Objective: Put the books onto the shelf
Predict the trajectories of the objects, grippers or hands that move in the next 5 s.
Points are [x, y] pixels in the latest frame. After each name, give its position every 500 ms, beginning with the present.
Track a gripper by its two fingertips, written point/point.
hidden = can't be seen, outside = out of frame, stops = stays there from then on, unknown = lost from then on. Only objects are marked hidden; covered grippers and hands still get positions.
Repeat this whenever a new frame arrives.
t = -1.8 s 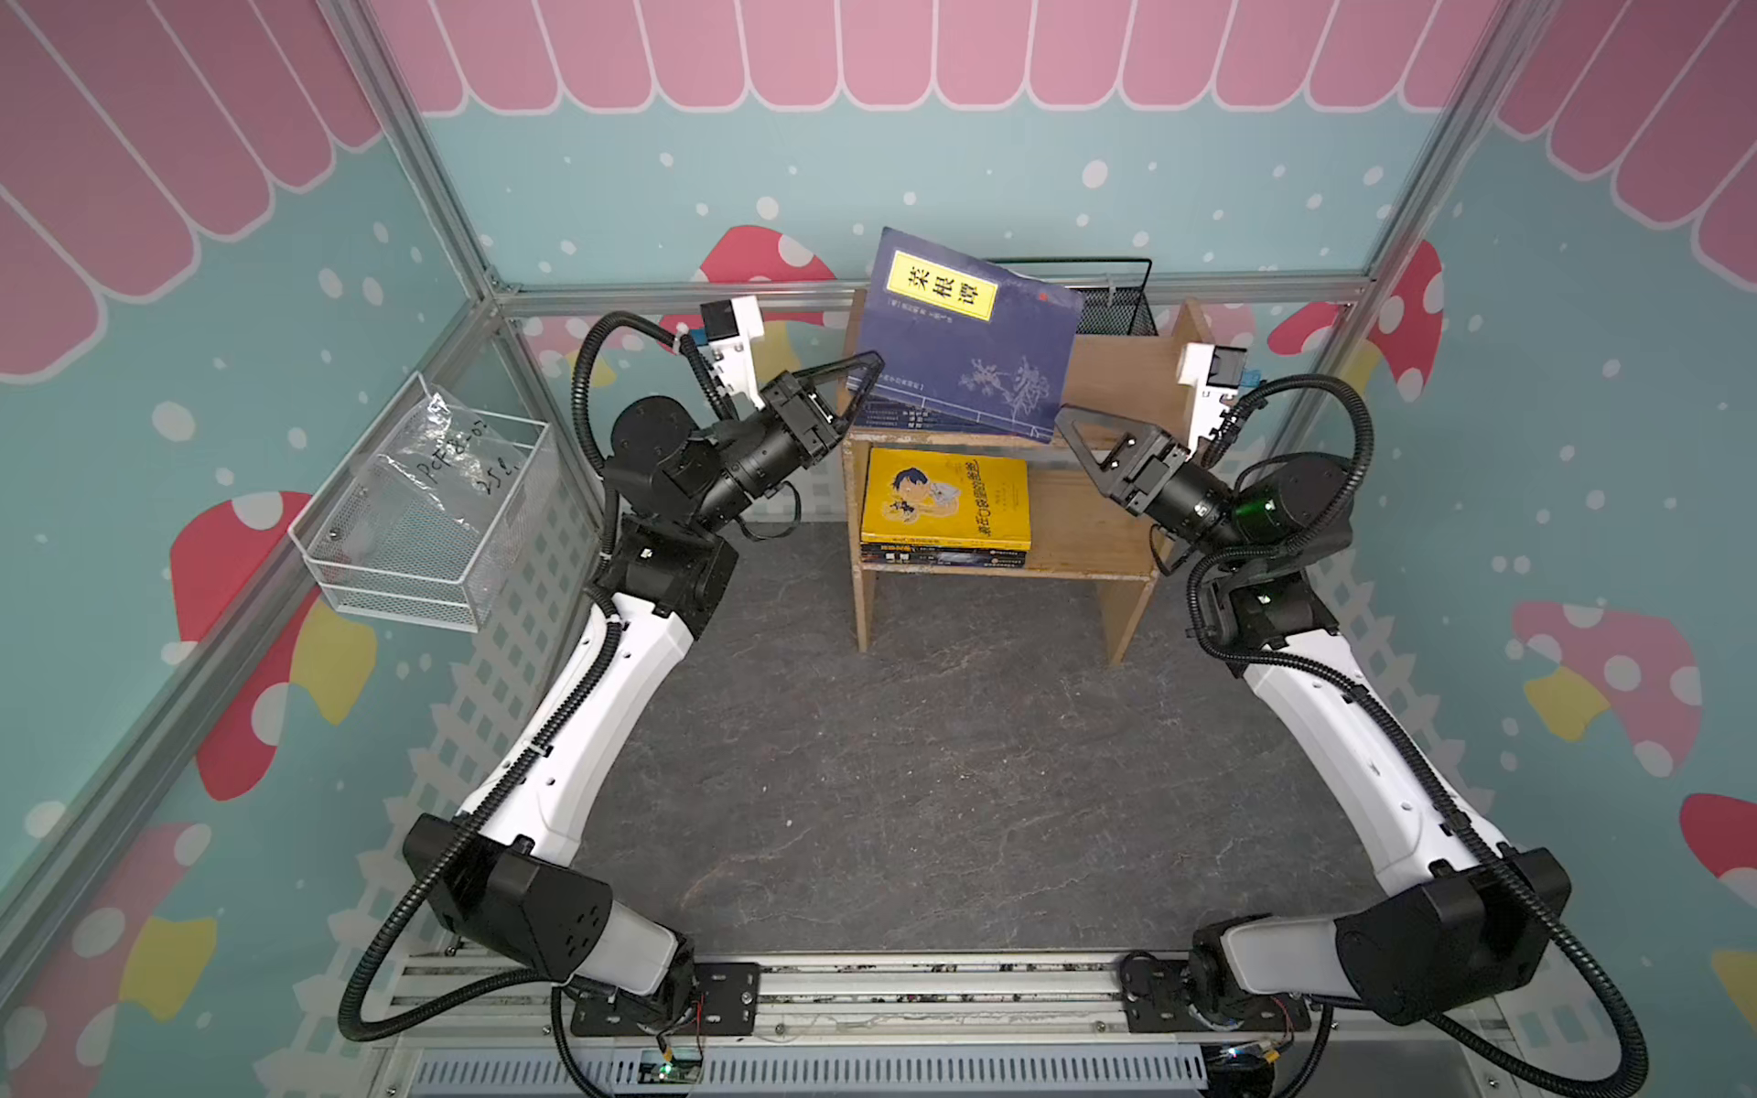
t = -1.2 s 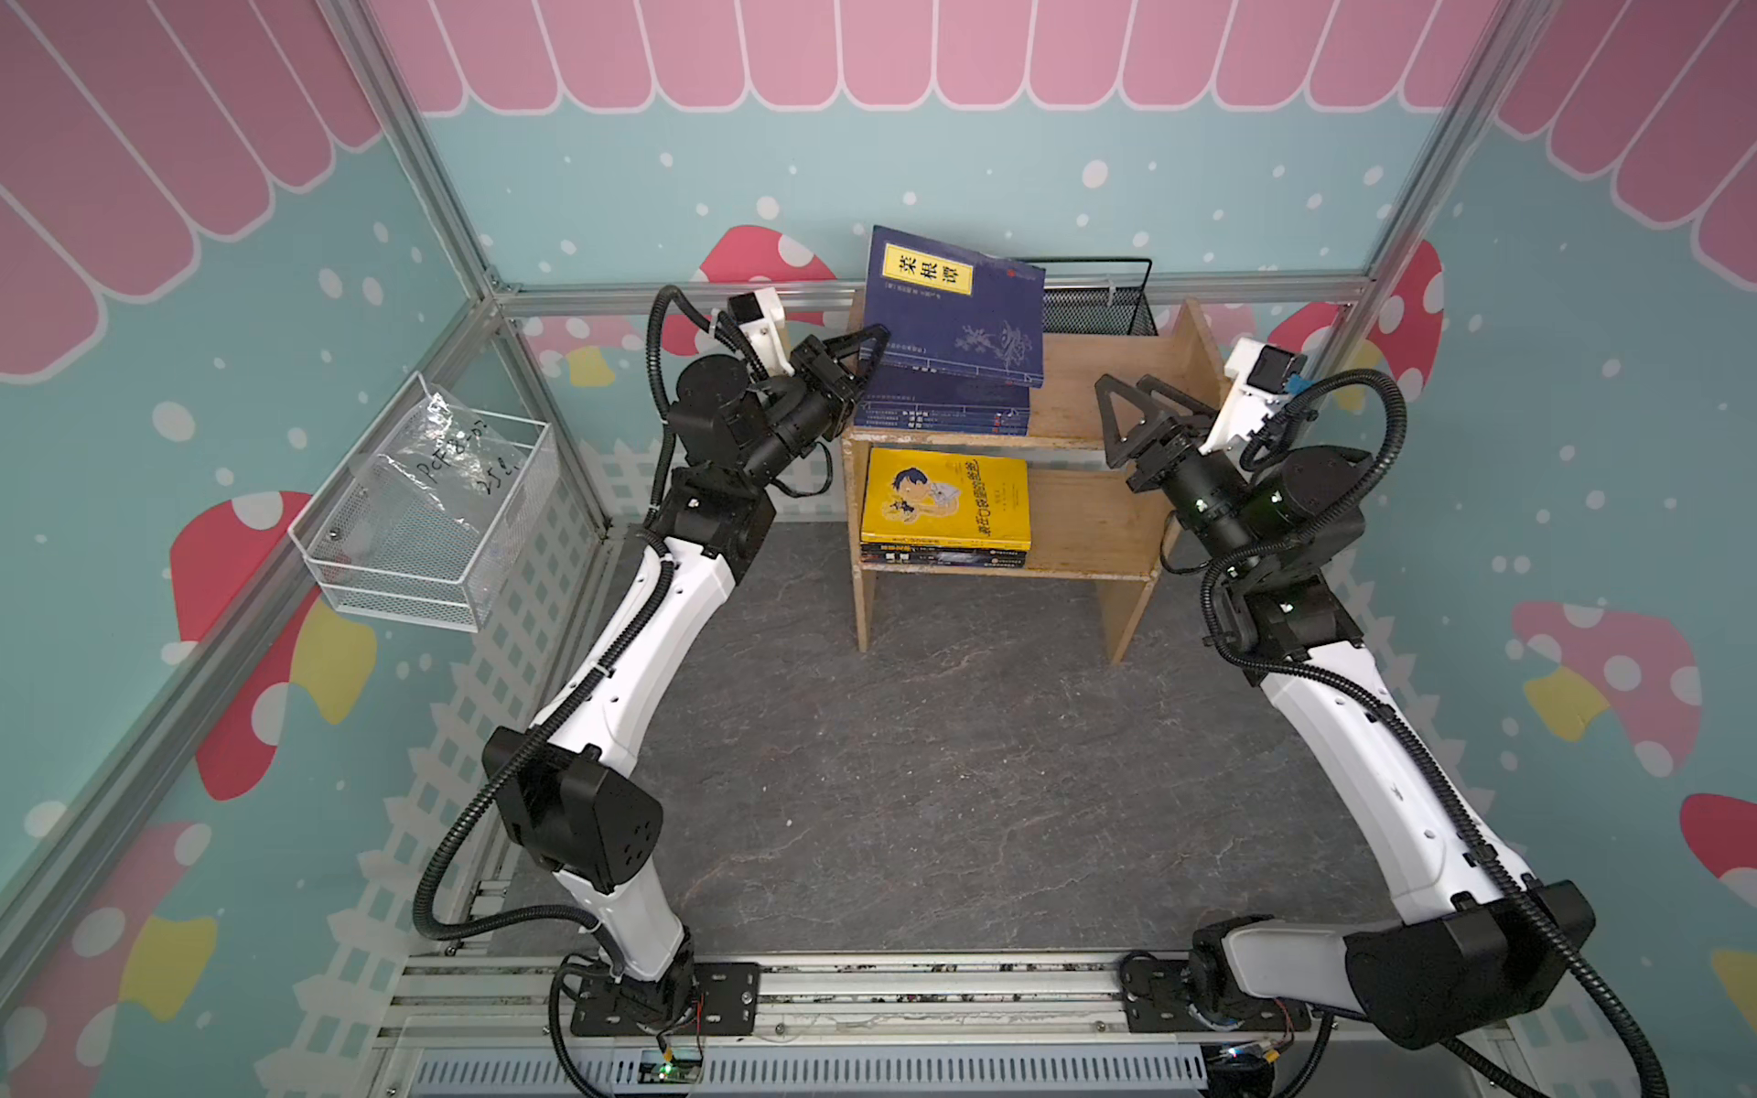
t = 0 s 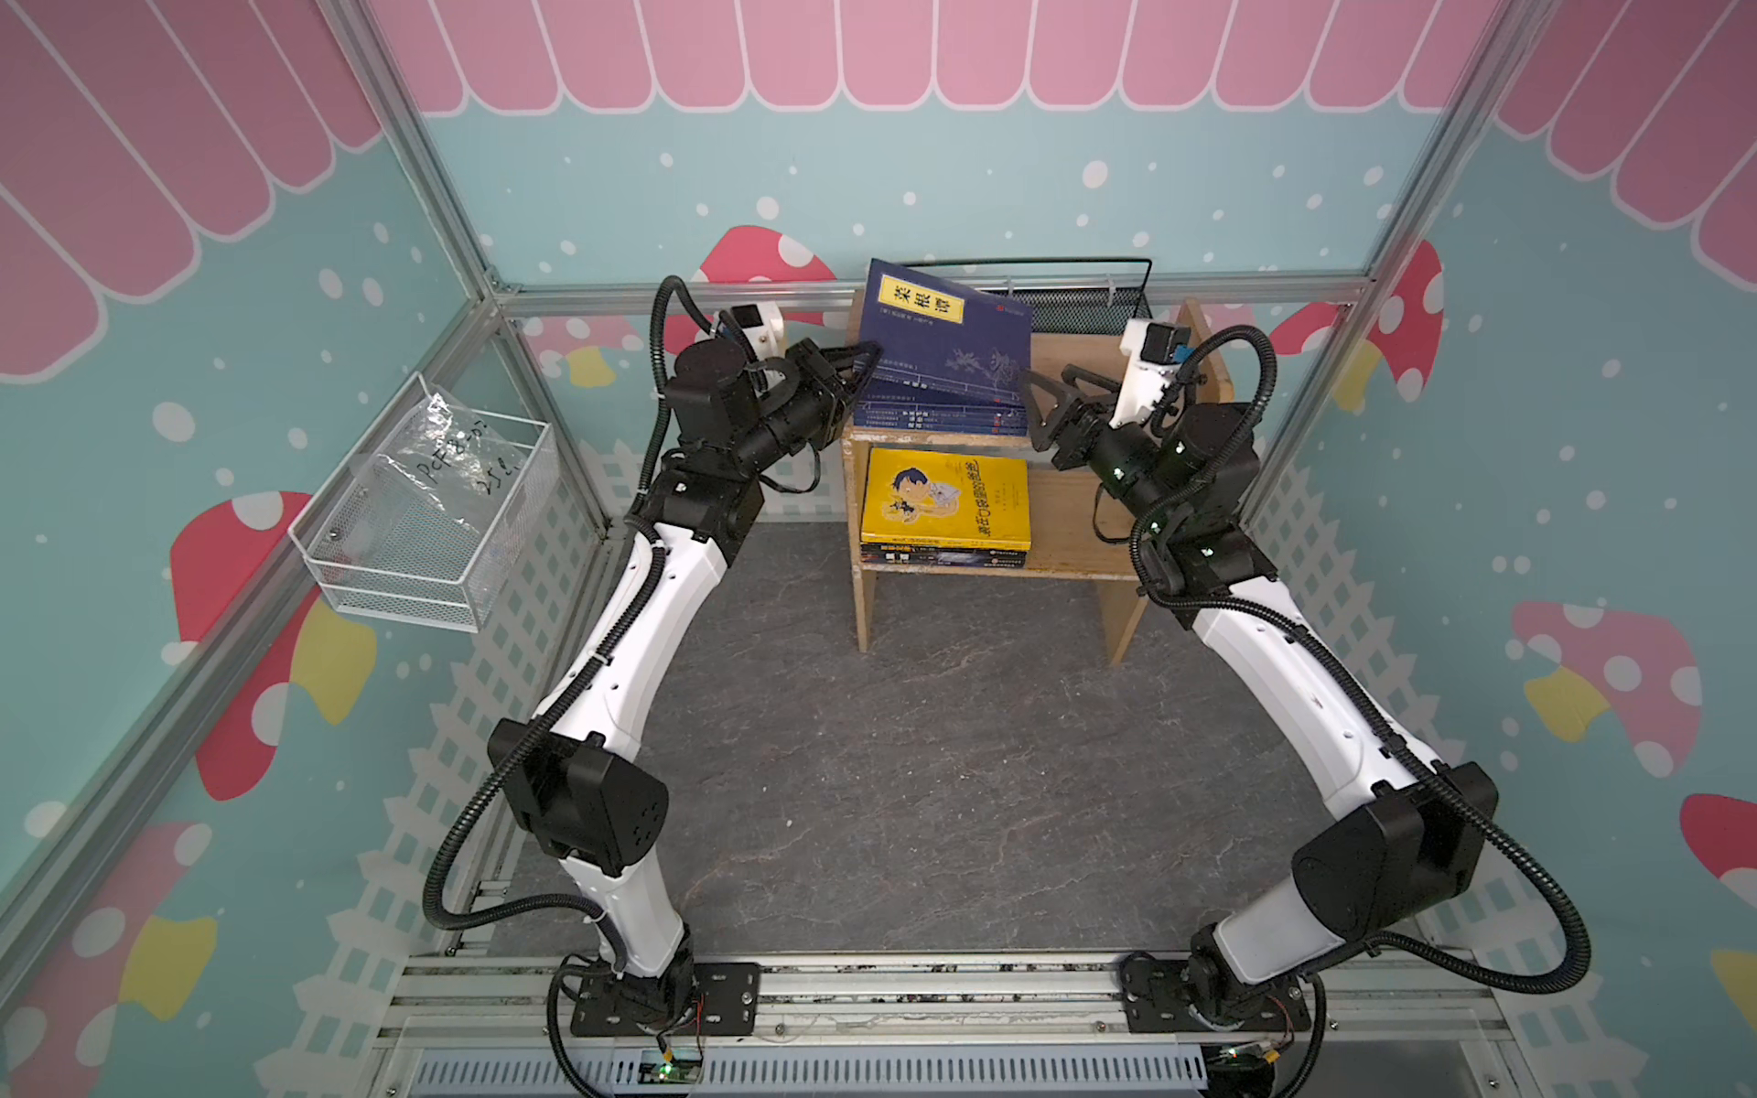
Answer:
robot's left gripper: [875, 354]/[876, 351] [875, 360]/[876, 358] [875, 364]/[876, 362] [876, 365]/[877, 363] [875, 371]/[875, 367] [870, 373]/[875, 346] [855, 372]/[863, 336] [790, 376]/[807, 335] [807, 365]/[834, 337] [836, 383]/[865, 364] [822, 389]/[855, 368]

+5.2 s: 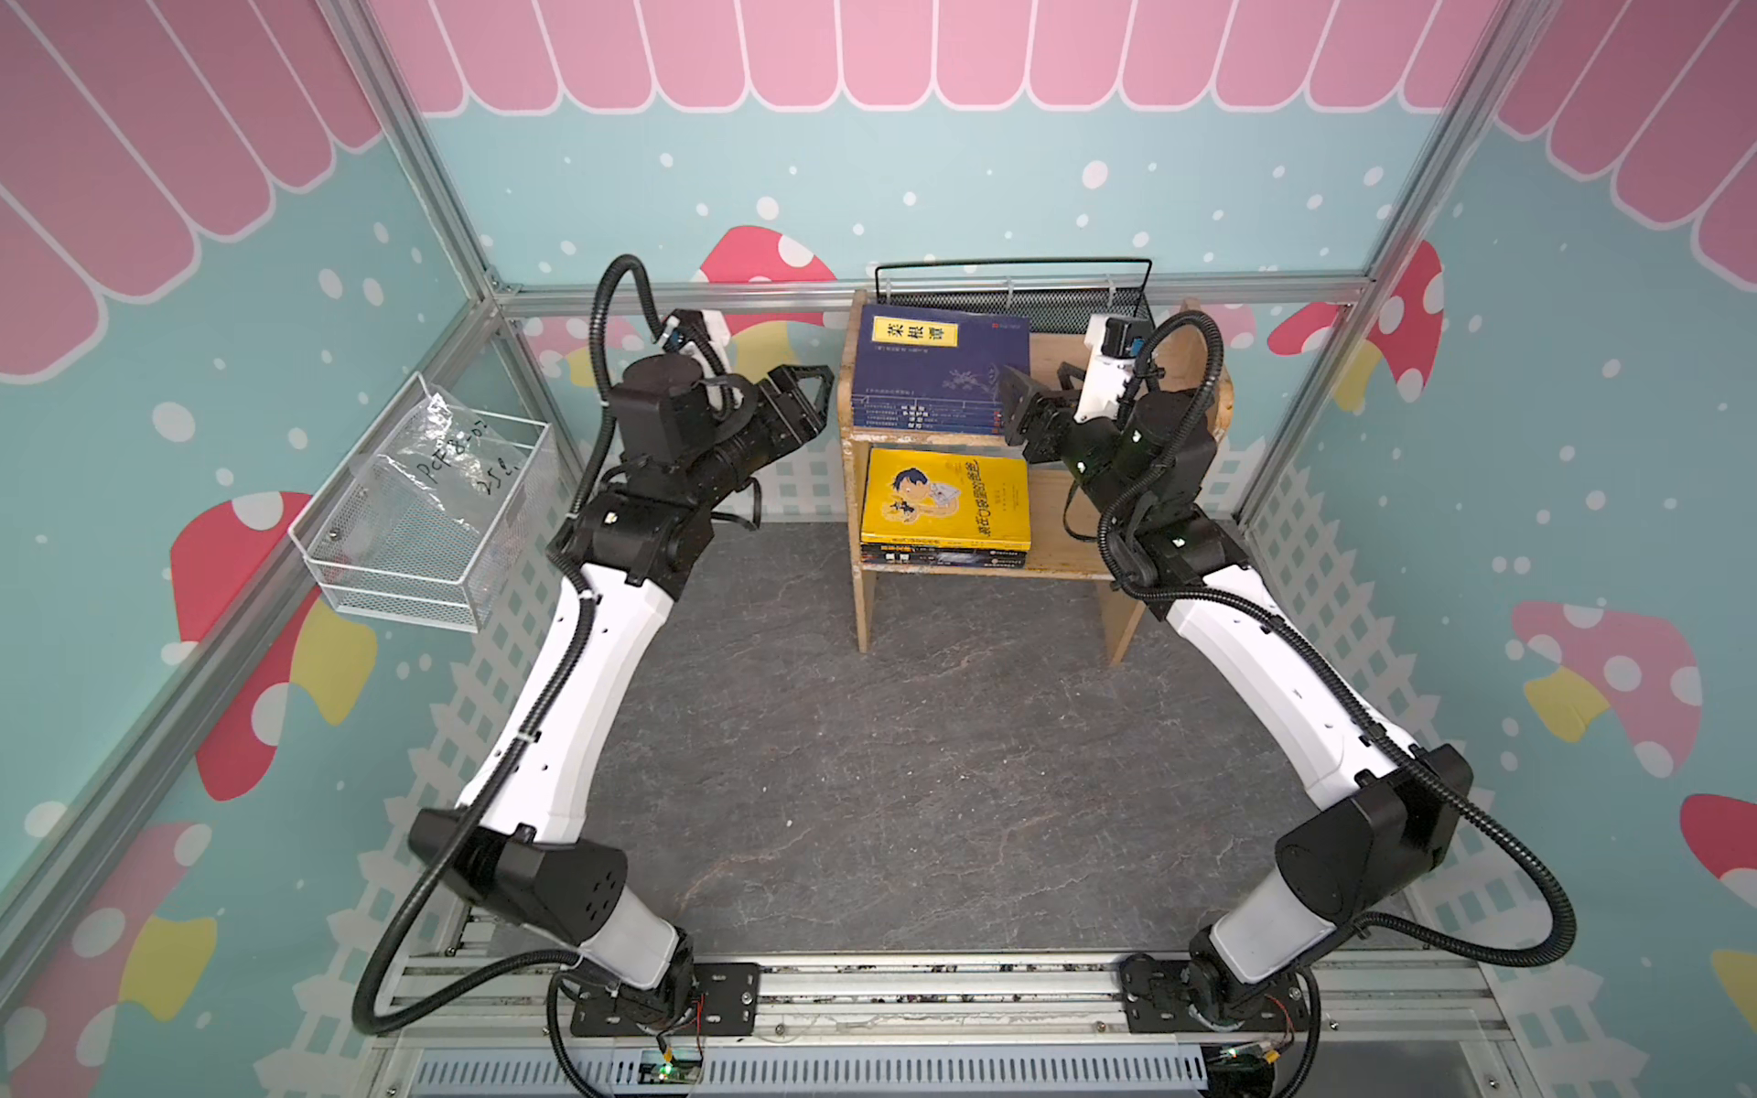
robot's left gripper: [786, 399]/[828, 373] [685, 540]/[757, 516] [646, 668]/[721, 647] [640, 687]/[711, 664] [662, 669]/[732, 654] [657, 654]/[725, 638] stops
robot's right gripper: [1005, 370]/[1059, 367] [1074, 485]/[1151, 477] [1107, 650]/[1186, 656] [1142, 675]/[1222, 690] [1151, 671]/[1228, 681] [1148, 665]/[1224, 669] stops

